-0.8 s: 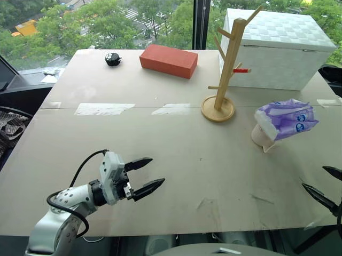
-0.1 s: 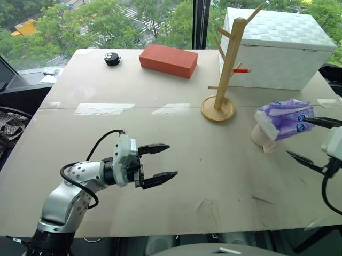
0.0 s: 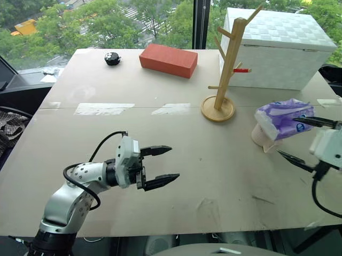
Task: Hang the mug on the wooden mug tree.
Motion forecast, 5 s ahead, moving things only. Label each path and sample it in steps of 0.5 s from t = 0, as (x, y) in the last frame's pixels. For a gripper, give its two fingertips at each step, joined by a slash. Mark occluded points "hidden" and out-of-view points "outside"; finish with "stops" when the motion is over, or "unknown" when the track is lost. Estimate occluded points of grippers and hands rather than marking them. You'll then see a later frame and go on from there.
purple tissue pack: (285, 119) (285, 116) (285, 114) (294, 120) (307, 127) (320, 135) (323, 136) (323, 136) (320, 134) (316, 133) (315, 132)
pink mug: (270, 129) (270, 129) (270, 129) (270, 129) (270, 129) (269, 129) (273, 127) (276, 130) (275, 128) (257, 105) (237, 84)
left gripper: (173, 148)/(180, 174) (173, 144)/(181, 171) (173, 140)/(182, 168) (175, 137)/(184, 166) (178, 134)/(187, 164) (181, 132)/(190, 162) (178, 136)/(187, 166) (176, 147)/(185, 178) (173, 146)/(183, 177) (159, 129)/(174, 154) (146, 119)/(164, 140)
right gripper: (292, 119)/(277, 150) (283, 118)/(273, 138) (275, 117)/(268, 125) (279, 125)/(269, 134) (285, 132)/(270, 144) (292, 140)/(271, 155) (292, 137)/(273, 144) (293, 135)/(284, 141) (293, 130)/(287, 134) (274, 99)/(270, 104) (252, 72)/(249, 79)

